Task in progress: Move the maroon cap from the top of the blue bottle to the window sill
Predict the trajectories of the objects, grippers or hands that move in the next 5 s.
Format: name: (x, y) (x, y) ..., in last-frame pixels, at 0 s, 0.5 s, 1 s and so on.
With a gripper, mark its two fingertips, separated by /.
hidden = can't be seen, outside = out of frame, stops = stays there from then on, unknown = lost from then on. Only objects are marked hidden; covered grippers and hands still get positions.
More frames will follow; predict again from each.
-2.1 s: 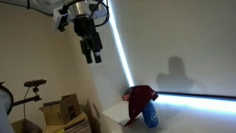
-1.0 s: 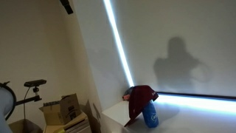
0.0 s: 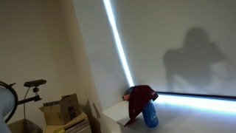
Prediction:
gripper: outside (127, 26)/(126, 27) (133, 35)/(130, 38) (125, 49)/(123, 54) (118, 65)/(117, 71) (131, 69)/(126, 78) (133, 72)/(127, 80) (147, 72)/(135, 80) (147, 75)/(134, 82) (146, 80)/(134, 87) (145, 83)/(132, 89)

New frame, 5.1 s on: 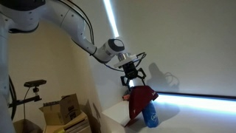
gripper: (145, 86)/(131, 91) (146, 86)/(133, 91) (135, 86)/(130, 88) (129, 86)/(129, 86) (130, 86)/(129, 86) (135, 79)/(130, 84) (135, 77)/(128, 85) (138, 78)/(131, 86) (139, 83)/(131, 90) (140, 85)/(132, 92) (141, 86)/(133, 93)

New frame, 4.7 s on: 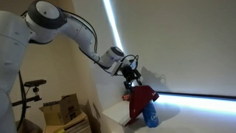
maroon cap: (141, 100) (141, 100) (141, 100) (142, 97) (143, 95) (145, 75) (148, 54) (163, 50) (181, 52) (197, 77) (214, 84)
blue cylindrical bottle: (149, 109) (149, 109) (149, 109) (148, 107) (149, 106) (151, 105) (180, 115) (186, 121) (187, 125) (189, 132) (197, 132)
gripper: (141, 86)/(133, 93) (141, 86)/(133, 93) (140, 87)/(134, 93) (139, 87)/(137, 89) (139, 86)/(138, 88) (140, 67)/(139, 69) (141, 45)/(140, 46) (150, 38)/(149, 40) (174, 43)/(172, 44) (191, 68)/(189, 67) (214, 78)/(213, 75)

